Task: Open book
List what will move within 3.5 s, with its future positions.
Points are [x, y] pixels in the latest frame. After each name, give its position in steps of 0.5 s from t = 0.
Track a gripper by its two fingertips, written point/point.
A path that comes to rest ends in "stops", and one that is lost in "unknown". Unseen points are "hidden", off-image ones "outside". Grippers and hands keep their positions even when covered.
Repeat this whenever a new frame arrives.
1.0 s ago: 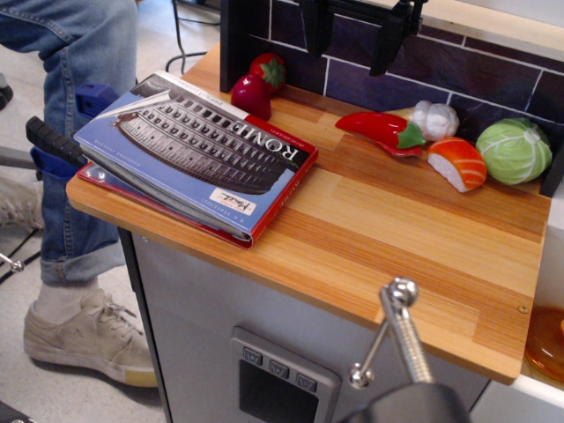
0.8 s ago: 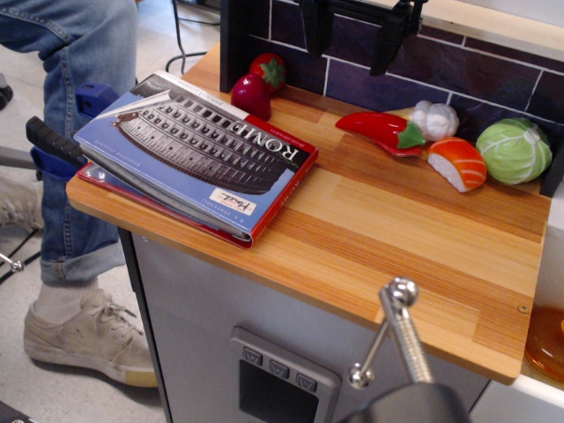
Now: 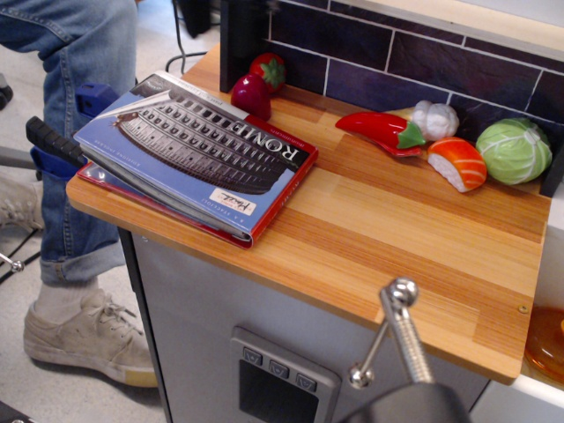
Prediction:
Rome book with blue and red cover: [196, 157] [196, 157] [196, 157] [196, 157] [197, 157] [202, 152] [213, 145] [225, 150]
black robot gripper: [196, 36]/[248, 53] [131, 51]/[175, 69] [107, 87]/[148, 105] [116, 102]/[159, 117] [117, 105]/[164, 119] [134, 80]/[189, 85] [194, 37]/[260, 46] [279, 49]/[347, 56]

